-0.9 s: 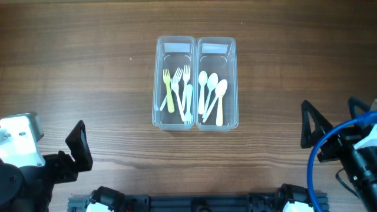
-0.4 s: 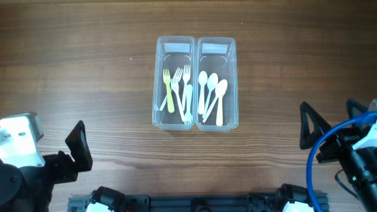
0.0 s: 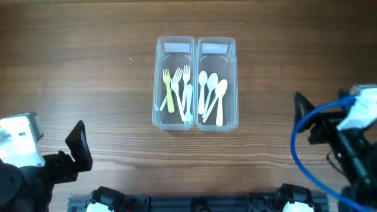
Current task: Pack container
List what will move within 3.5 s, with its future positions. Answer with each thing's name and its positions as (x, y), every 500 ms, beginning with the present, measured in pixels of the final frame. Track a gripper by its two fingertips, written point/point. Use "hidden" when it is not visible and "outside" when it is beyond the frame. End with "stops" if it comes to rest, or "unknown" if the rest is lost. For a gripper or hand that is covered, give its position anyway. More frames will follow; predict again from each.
robot's left gripper: (31, 130)/(81, 124) (31, 130)/(81, 124) (31, 130)/(81, 124) (31, 130)/(81, 124) (26, 135)/(73, 120) (90, 123)/(121, 117) (100, 128)/(128, 123) (100, 128)/(128, 123)
robot's right gripper: (298, 95)/(338, 92) (261, 121)/(291, 112) (252, 127)/(279, 117) stops

